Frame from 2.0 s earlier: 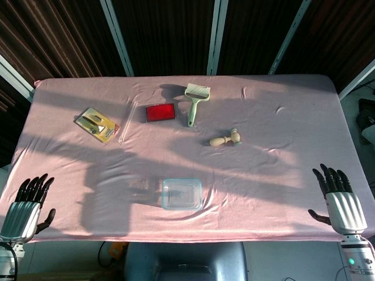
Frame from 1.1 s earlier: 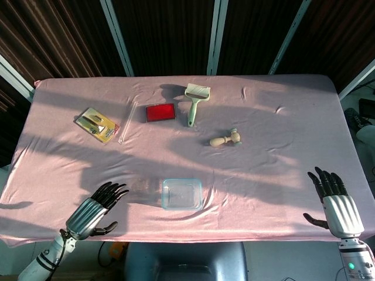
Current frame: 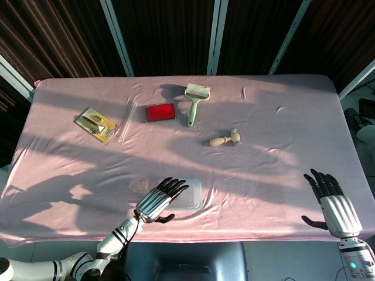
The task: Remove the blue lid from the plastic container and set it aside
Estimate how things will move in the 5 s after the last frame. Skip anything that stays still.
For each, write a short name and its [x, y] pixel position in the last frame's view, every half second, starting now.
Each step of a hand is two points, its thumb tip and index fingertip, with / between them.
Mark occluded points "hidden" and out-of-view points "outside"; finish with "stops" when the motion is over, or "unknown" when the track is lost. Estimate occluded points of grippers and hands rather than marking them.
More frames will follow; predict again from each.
left robot hand: [174, 215]/[189, 186] [171, 210]/[184, 181] [172, 208]/[184, 178] [175, 208]/[186, 178] stops
right robot hand: [302, 217]/[304, 174] [301, 216]/[303, 174] [301, 216]/[303, 174] [284, 214]/[279, 176] [245, 212]/[232, 185] [221, 212]/[212, 198] [211, 213]/[203, 200] [206, 213]/[200, 202] [205, 212]/[200, 202] stops

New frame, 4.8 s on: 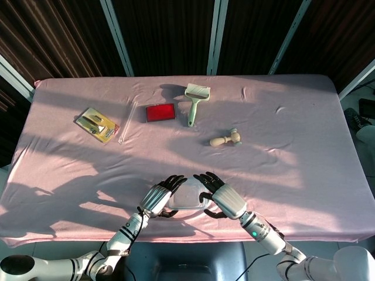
blue translucent lid: [188, 193] [188, 193] [189, 193] [189, 192] [187, 194] [187, 195] [190, 194] [198, 189] [221, 176] [233, 173] [232, 176]
clear plastic container: [188, 194] [188, 194] [189, 194] [189, 193] [187, 195] [187, 196] [189, 198] [190, 200] stops
left robot hand: [178, 210]/[187, 179] [178, 210]/[187, 179] [178, 210]/[186, 179] [177, 211]/[186, 179] [177, 211]/[186, 180] [177, 213]/[186, 181] [178, 212]/[186, 183] [172, 206]/[179, 178] [141, 197]/[146, 166] [98, 192]/[99, 162] [65, 201]/[61, 170]
right robot hand: [204, 210]/[201, 201] [204, 209]/[202, 201] [204, 208]/[202, 200] [204, 205]/[202, 197] [202, 203]/[201, 197] [202, 202]/[202, 199] [203, 200]/[205, 200] [208, 197]/[212, 197] [229, 185]/[233, 186] [243, 189]/[237, 170] [272, 203]/[266, 167]

